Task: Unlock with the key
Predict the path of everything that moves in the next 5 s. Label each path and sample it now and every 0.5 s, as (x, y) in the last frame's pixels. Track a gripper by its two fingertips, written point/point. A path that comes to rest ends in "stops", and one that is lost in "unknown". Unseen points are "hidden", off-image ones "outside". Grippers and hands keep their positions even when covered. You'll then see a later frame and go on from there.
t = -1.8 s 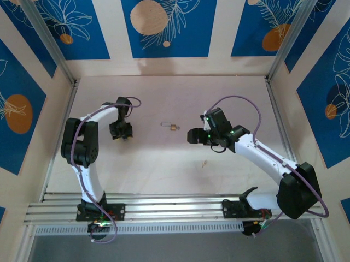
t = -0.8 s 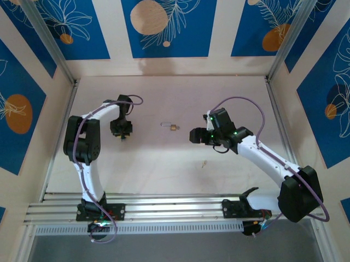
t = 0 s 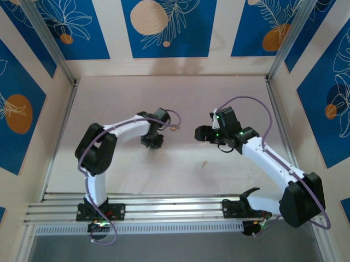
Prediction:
small blue padlock: (152, 148) (169, 154) (171, 156) hidden hidden hidden (172, 156) (172, 156) (172, 156) hidden hidden
small silver key: (204, 164) (204, 164) (204, 164) (204, 164) (204, 164) (204, 164) (204, 164) (204, 164) (203, 159) (202, 151) (201, 147)
robot's left gripper: (151, 145)/(155, 146) (172, 152)/(175, 155) (175, 151)/(179, 160) (171, 151)/(176, 161) (169, 144)/(175, 154) (173, 144)/(180, 153) (174, 143)/(182, 152) (174, 143)/(182, 152) (174, 143)/(182, 152) (172, 145)/(181, 155) (184, 142)/(191, 153)
robot's right gripper: (197, 134)/(209, 135) (217, 130)/(229, 135) (218, 131)/(230, 136) (216, 134)/(227, 138) (212, 153)/(214, 154) (206, 159)/(209, 160) (206, 161)/(209, 162) (206, 161)/(206, 162) (205, 157)/(206, 157) (204, 149)/(204, 149) (202, 142)/(203, 143)

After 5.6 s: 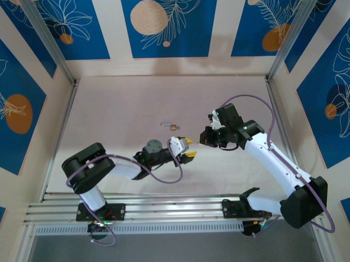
small silver key: (199, 142) (198, 143) (197, 144) (197, 144) (197, 144) (198, 143) (195, 141) (194, 141) stops
robot's left gripper: (192, 143)/(196, 152) (195, 143)/(198, 150) (197, 145)/(198, 148) (198, 146)/(198, 147) (198, 146)/(198, 146) (196, 146)/(196, 146) (193, 144)/(193, 144) stops
robot's right gripper: (200, 141)/(201, 141) (199, 142)/(199, 142) (199, 141)/(199, 142) (199, 142)/(199, 142) (199, 142)/(200, 142) (201, 141)/(201, 141) (203, 138)/(207, 138) (199, 135)/(202, 134) (195, 139)/(197, 138) (194, 140)/(196, 138) (192, 141)/(193, 140)

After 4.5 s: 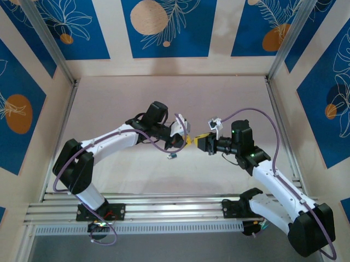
small silver key: (192, 141) (192, 140) (192, 141) (192, 141) (192, 141) (196, 137) (199, 136) (202, 135) (206, 134) (208, 134) (209, 134)
robot's left gripper: (190, 143)/(190, 143) (191, 142)/(191, 142) (191, 143)/(191, 143) (191, 143)/(191, 143) (190, 135)/(191, 144) (177, 132)/(181, 146) (162, 113)/(176, 128) (162, 114)/(174, 125) (155, 134)/(164, 142) (157, 140)/(165, 149) (163, 147)/(169, 156)
robot's right gripper: (194, 140)/(196, 138) (192, 141)/(193, 140) (194, 139)/(195, 138) (194, 139)/(194, 138) (194, 137)/(195, 137) (199, 131)/(199, 131) (203, 129)/(203, 129) (206, 130)/(206, 130) (209, 131)/(209, 131) stops

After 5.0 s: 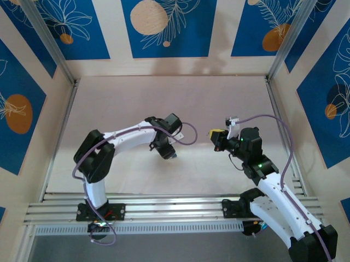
robot's left gripper: (162, 147)/(168, 155) (171, 152)/(175, 158) (171, 154)/(174, 160) (173, 154)/(177, 159) (172, 154)/(175, 158) (173, 155)/(175, 158) (177, 150)/(178, 152) (183, 142)/(185, 145) (190, 138)/(192, 142) (194, 139)/(196, 142) (194, 138)/(196, 142)

